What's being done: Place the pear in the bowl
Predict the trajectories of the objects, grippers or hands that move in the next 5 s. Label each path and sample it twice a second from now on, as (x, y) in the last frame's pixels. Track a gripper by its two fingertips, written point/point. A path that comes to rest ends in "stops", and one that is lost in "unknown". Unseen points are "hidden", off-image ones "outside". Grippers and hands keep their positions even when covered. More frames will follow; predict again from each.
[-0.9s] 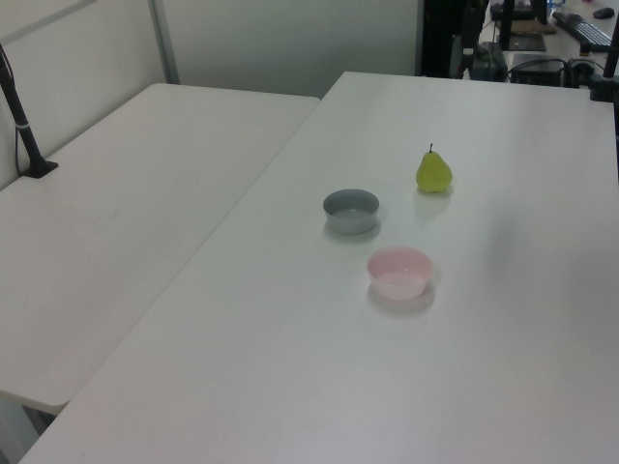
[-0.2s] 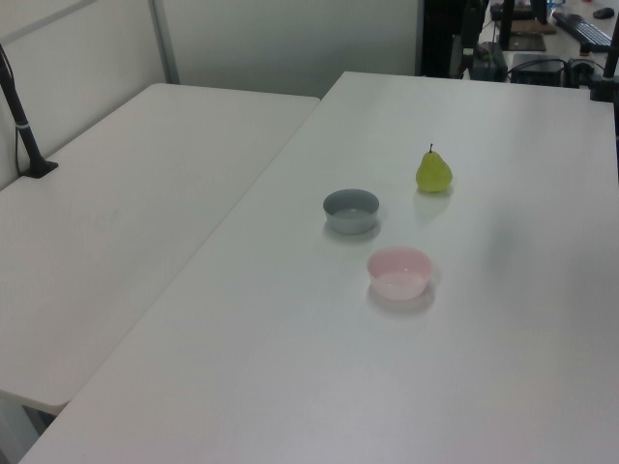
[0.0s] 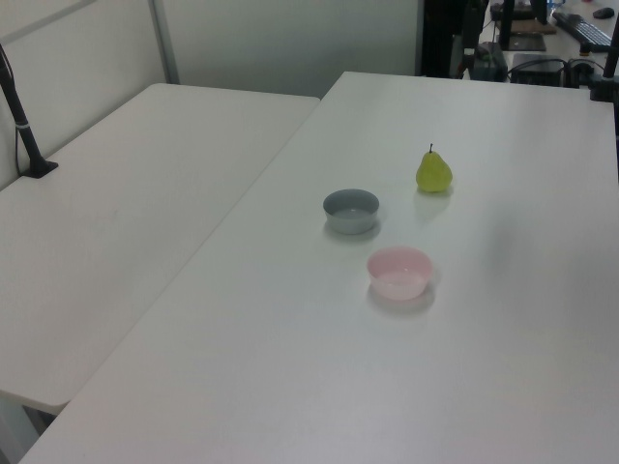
green pear: (433, 173) (433, 173) (433, 173) (433, 173) (433, 173) (437, 151) (443, 105) (453, 69) (447, 74) (441, 118) (423, 193)
gripper: (471, 53)/(468, 68) (477, 70)/(488, 86) (453, 121)/(454, 141) (437, 145)/(433, 166) (436, 162)/(431, 183) (439, 159)/(435, 174) (445, 102)/(441, 115) (457, 66)/(451, 77) (450, 69)/(443, 80) (443, 115)/(438, 129) (425, 189)/(423, 207)

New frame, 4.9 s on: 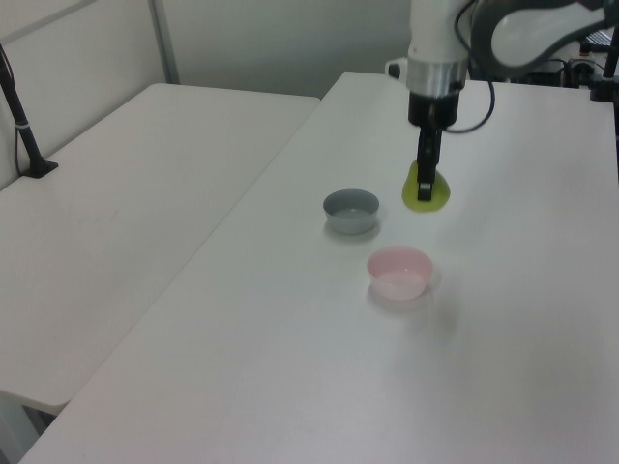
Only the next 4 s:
green pear: (426, 187) (410, 228) (402, 254) (400, 264) stops
gripper: (427, 180)/(424, 196) (410, 225)/(409, 244) (399, 248)/(398, 268) (399, 252)/(398, 275) (409, 222)/(406, 250) (449, 148)/(442, 172) (478, 93)/(465, 114) (482, 50)/(469, 66) (468, 50)/(462, 66)

